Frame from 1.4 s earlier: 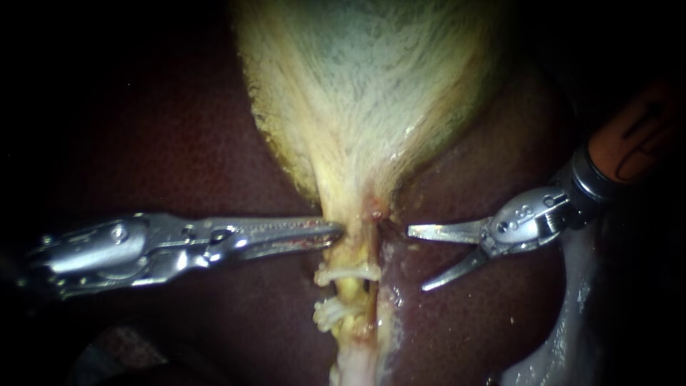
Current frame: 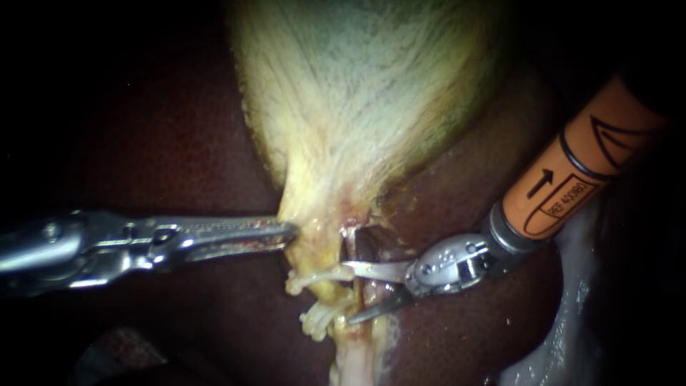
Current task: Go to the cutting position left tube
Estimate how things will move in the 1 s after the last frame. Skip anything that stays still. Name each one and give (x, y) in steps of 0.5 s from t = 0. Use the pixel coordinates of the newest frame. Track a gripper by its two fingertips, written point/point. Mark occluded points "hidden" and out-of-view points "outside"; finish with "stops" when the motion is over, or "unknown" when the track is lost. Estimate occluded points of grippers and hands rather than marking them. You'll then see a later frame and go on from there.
left gripper: (296, 227)/(294, 235) (316, 219)/(314, 225) (320, 220)/(318, 226)
right gripper: (341, 264)/(347, 322) (326, 293)/(320, 347) (310, 291)/(292, 344)

